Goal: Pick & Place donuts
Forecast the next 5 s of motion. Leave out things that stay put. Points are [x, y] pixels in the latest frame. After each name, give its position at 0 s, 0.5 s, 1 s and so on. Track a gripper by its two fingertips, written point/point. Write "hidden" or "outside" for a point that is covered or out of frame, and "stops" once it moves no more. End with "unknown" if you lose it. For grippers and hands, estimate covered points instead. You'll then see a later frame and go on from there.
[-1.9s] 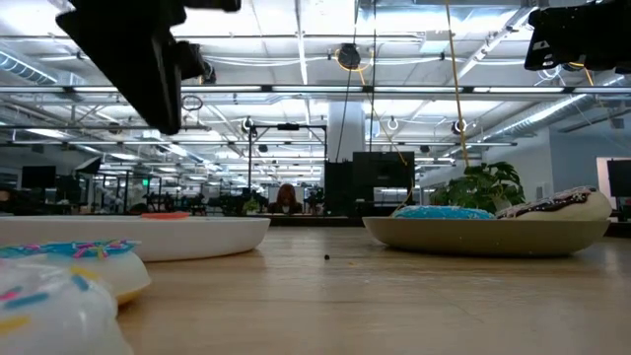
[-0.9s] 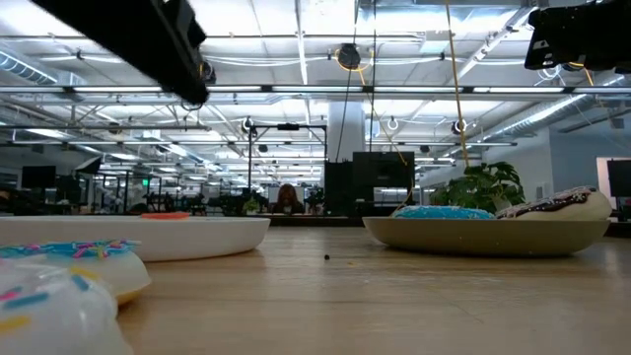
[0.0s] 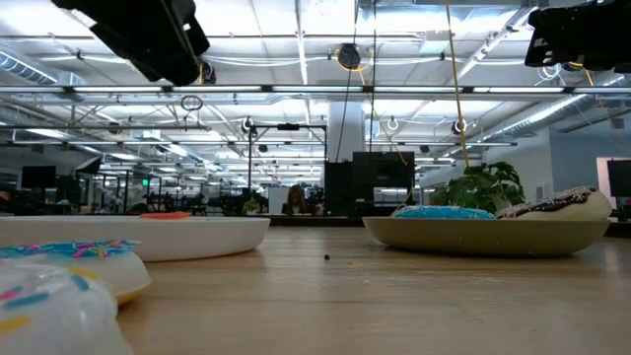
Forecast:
small blue-iced donut with colorful sprinkles: [64, 276] [64, 276] [64, 276] [64, 276] [64, 279] [67, 236] [78, 122] [84, 25] [66, 21] [43, 117] [85, 178]
robot's left gripper: [200, 75]/[185, 55] [242, 51]/[233, 38] [287, 38]/[282, 29] [189, 169]/[94, 148] [149, 257]/[45, 265] [131, 295]/[39, 312] [77, 285]/[64, 286] [120, 31]/[117, 29] [56, 33]/[55, 32] [64, 135]/[62, 135] [106, 189]/[105, 189]

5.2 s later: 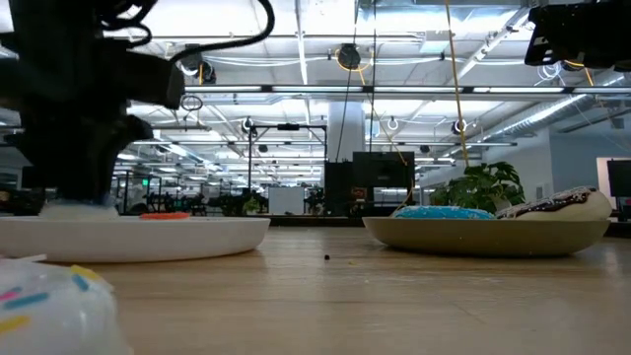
small blue-iced donut with colorful sprinkles: [79, 213] [75, 222] [77, 229] [77, 229] [79, 230] [85, 231] stops
robot's left gripper: [96, 222]/[93, 222] [97, 226]/[80, 228] [100, 203]/[69, 203] [110, 174]/[109, 173] [95, 219]/[95, 219] [103, 232]/[102, 232] [142, 91]/[141, 91] outside outside outside [190, 64]/outside

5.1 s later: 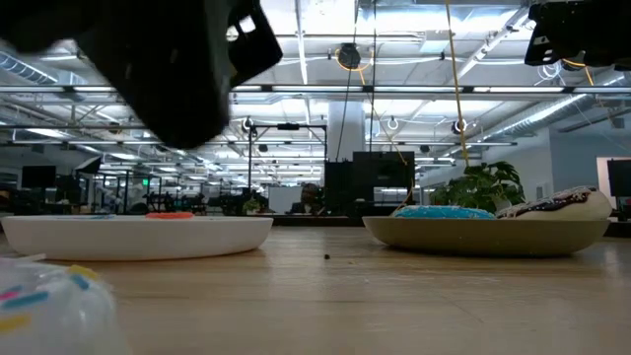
white-iced donut with colorful sprinkles: [44, 316] [44, 316] [39, 327] [39, 326] [56, 206] [81, 32] hidden hidden [114, 0] [129, 114] [143, 228]
robot's left gripper: [192, 114]/[48, 1] [154, 256]/outside [108, 321]/outside outside [67, 243]/[59, 243] [156, 3]/[155, 2] outside outside [134, 9]/[134, 9] [170, 142]/[169, 141] [160, 233]/[157, 233]

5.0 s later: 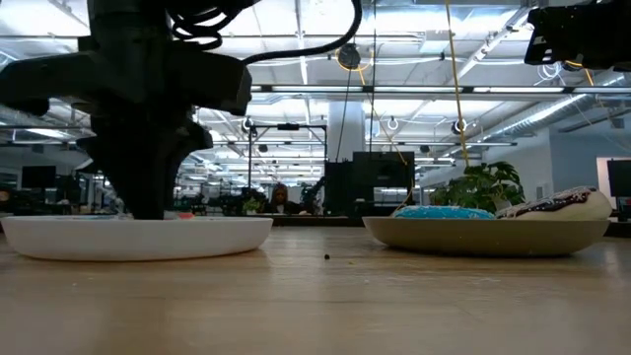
robot's left gripper: [160, 233]/[157, 233] [157, 230]/[137, 232] [186, 181]/[164, 177] [149, 185]/[147, 185] [149, 203]/[148, 203] [144, 229]/[143, 229] [190, 86]/[189, 86] [184, 5]/[184, 5] [167, 53]/[166, 53] [143, 84]/[143, 84] [140, 83]/[140, 83]
robot's right gripper: [535, 20]/[535, 20] [535, 20]/[535, 20] [535, 20]/[535, 20] [535, 20]/[535, 20] [535, 21]/[535, 21] [535, 21]/[535, 21] [535, 21]/[535, 21] [533, 21]/[533, 21] [515, 25]/[515, 25] [510, 38]/[510, 38] [533, 41]/[533, 41]

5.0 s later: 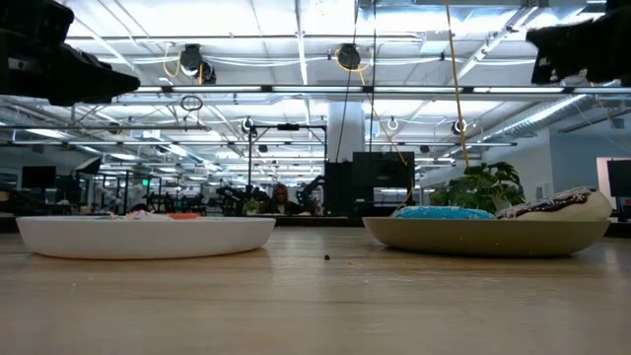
robot's left gripper: [140, 83]/[140, 83] [145, 108]/[145, 108] [154, 113]/[154, 113] [159, 112]/[158, 112] stops
robot's right gripper: [533, 41]/[533, 41] [506, 91]/[506, 91] [494, 105]/[494, 105] stops

